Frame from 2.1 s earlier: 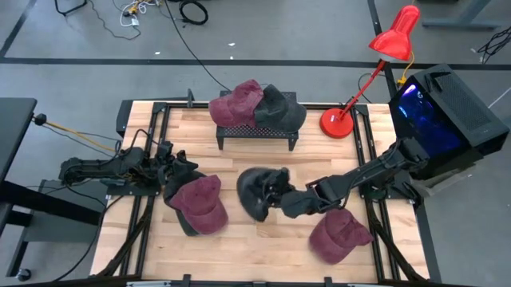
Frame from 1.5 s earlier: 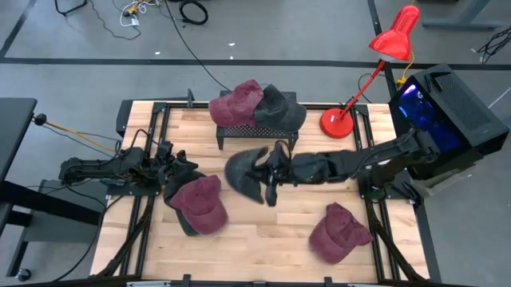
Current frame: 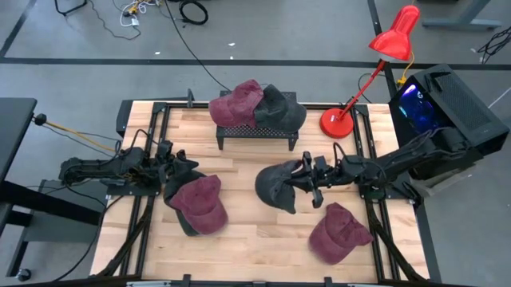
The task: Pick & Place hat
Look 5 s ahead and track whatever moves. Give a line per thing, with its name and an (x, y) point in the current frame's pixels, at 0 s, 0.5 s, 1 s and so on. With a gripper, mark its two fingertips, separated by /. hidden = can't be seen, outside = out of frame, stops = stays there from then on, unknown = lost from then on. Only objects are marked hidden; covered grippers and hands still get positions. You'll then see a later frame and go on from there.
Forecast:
dark gray cap: (278, 186) (273, 182) (268, 178) (266, 176) (258, 179) (254, 187) (250, 195) (246, 192) stops
robot's left gripper: (198, 164)/(197, 165) (199, 166)/(199, 166) (200, 166)/(199, 166) (200, 165)/(199, 166) (200, 165)/(199, 166) (200, 164)/(199, 165) (200, 164)/(199, 165) (200, 164)/(199, 165) (200, 164)/(199, 165) (194, 157)/(194, 158) (207, 160)/(207, 160)
robot's right gripper: (283, 181)/(283, 180) (274, 168)/(274, 167) (270, 168)/(271, 167) (266, 167)/(267, 166) (261, 178)/(265, 170) (261, 184)/(264, 177) (259, 192)/(259, 189) (253, 188)/(263, 182) (260, 186)/(271, 179) (269, 171)/(279, 163) (279, 176)/(289, 168)

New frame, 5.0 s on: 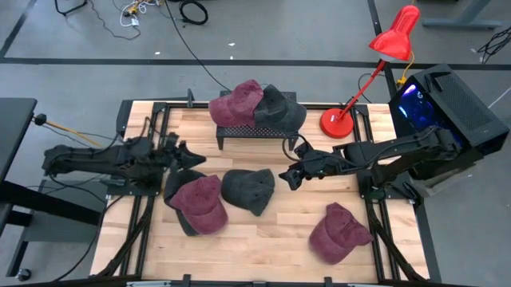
robot's left gripper: (207, 160)/(207, 160) (229, 160)/(229, 161) (239, 168)/(240, 169) (241, 172)/(241, 172) (243, 185)/(243, 185) (245, 187)/(245, 187) (248, 184)/(248, 184) stops
robot's right gripper: (279, 176)/(289, 168) (278, 176)/(289, 169) (278, 176)/(288, 169) (277, 176)/(287, 169) (278, 180)/(288, 175) (274, 184)/(283, 181) (277, 185)/(285, 185) (273, 183)/(280, 184) (272, 193)/(278, 193) (273, 192)/(279, 192) (272, 203)/(274, 201)

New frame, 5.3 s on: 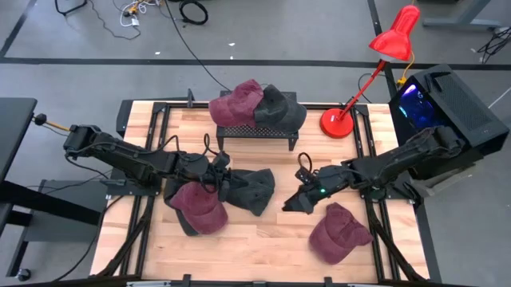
maroon cap: (338, 234) (338, 234) (338, 234) (338, 234) (338, 234) (338, 234) (338, 234) (337, 234) (335, 236) (326, 239) (316, 222)
robot's right gripper: (282, 209)/(284, 204) (313, 220)/(319, 212) (340, 229)/(347, 219) (348, 231)/(356, 221) (350, 229)/(358, 220) (350, 228)/(358, 220) (349, 226)/(357, 218) (349, 228)/(352, 225) (348, 228)/(349, 226) (343, 226)/(344, 224) (331, 224)/(332, 222)

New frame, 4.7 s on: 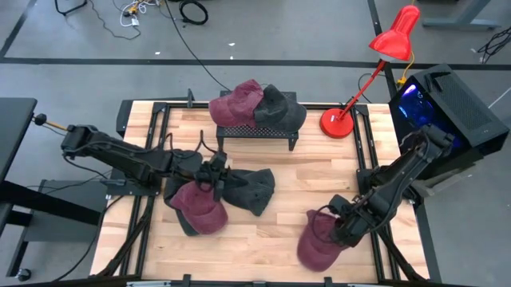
maroon cap: (323, 241) (311, 209) (300, 178) (290, 147) (279, 118) (253, 97) (240, 89) (236, 92) (236, 93) stops
robot's left gripper: (247, 183)/(247, 183) (242, 178)/(242, 178) (242, 176)/(242, 177) (237, 173)/(236, 173) (216, 161)/(216, 161) (211, 160)/(211, 161) stops
robot's right gripper: (337, 226)/(338, 224) (324, 221)/(326, 219) (306, 189)/(307, 187) (296, 144)/(298, 142) (287, 99)/(288, 99) (257, 73)/(258, 73) (240, 63)/(241, 63) (231, 67)/(232, 68) (230, 69)/(231, 70) (230, 68)/(231, 69) (228, 74)/(228, 74)

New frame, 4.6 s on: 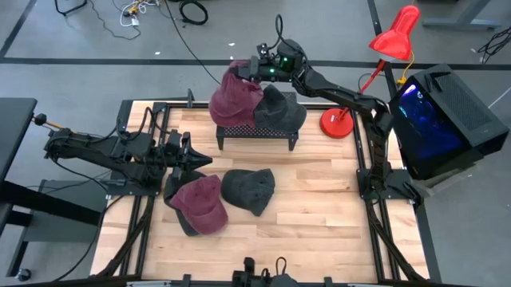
robot's right gripper: (229, 70)/(230, 70) (228, 74)/(229, 75) (229, 76)/(231, 78) (228, 75)/(231, 79) (232, 80)/(236, 83) (237, 87)/(243, 87) (249, 81)/(254, 80) (267, 97)/(273, 91) (271, 126)/(275, 117) (273, 152)/(276, 141) (263, 182)/(267, 172)

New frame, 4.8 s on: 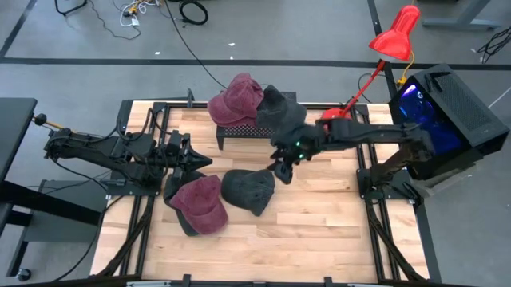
maroon cap: (201, 204) (201, 204) (201, 204) (201, 204) (201, 204) (201, 204) (201, 204) (201, 204) (201, 204) (201, 203) (218, 204)
robot's left gripper: (212, 161)/(212, 162) (212, 163)/(212, 163) (209, 169)/(209, 171) (204, 168)/(207, 175) (201, 171)/(206, 176) (199, 176)/(205, 180) (199, 181)/(205, 185) (200, 186)/(203, 188) (201, 187)/(201, 187) (202, 187)/(203, 187) (212, 172)/(212, 172)
robot's right gripper: (267, 169)/(271, 159) (270, 189)/(275, 181) (270, 186)/(275, 178) (270, 186)/(275, 178) (269, 186)/(274, 178) (269, 187)/(273, 178) (269, 187)/(274, 179) (269, 187)/(273, 179) (268, 187)/(272, 179) (266, 188)/(270, 180) (283, 175)/(284, 167)

